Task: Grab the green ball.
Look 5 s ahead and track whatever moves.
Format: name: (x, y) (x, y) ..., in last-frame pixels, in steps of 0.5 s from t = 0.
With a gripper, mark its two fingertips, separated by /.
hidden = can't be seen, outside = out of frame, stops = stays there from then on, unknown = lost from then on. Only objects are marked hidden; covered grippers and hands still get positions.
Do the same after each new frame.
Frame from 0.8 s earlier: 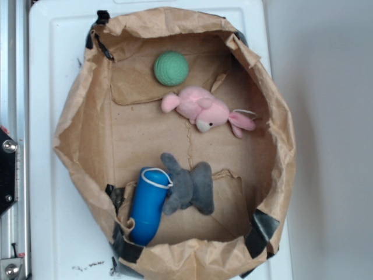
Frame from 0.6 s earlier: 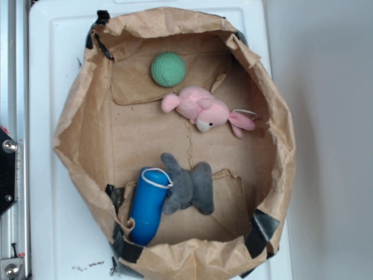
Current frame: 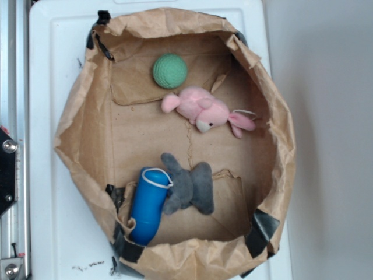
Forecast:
black robot gripper: outside outside outside outside (149, 29)/(102, 29) (176, 40)/(130, 40) (174, 53)/(129, 53) (175, 68)/(132, 71) (185, 73)/(145, 74) (189, 74)/(154, 50) (188, 81)/(161, 50)

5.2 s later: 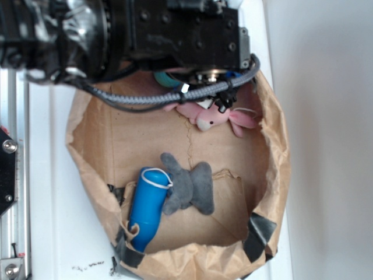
pink plush bunny: (205, 110) (205, 110) (205, 110) (205, 110) (206, 112) (206, 113) (202, 120) (205, 109) stops
black robot gripper: (188, 83)/(163, 50) (182, 75)/(154, 45) (184, 74)/(157, 45) (189, 79)/(163, 49) (193, 93)/(167, 62) (193, 99)/(167, 67) (194, 90)/(169, 60) (186, 76)/(160, 48) (185, 79)/(160, 51) (190, 88)/(168, 61) (190, 89)/(169, 66)

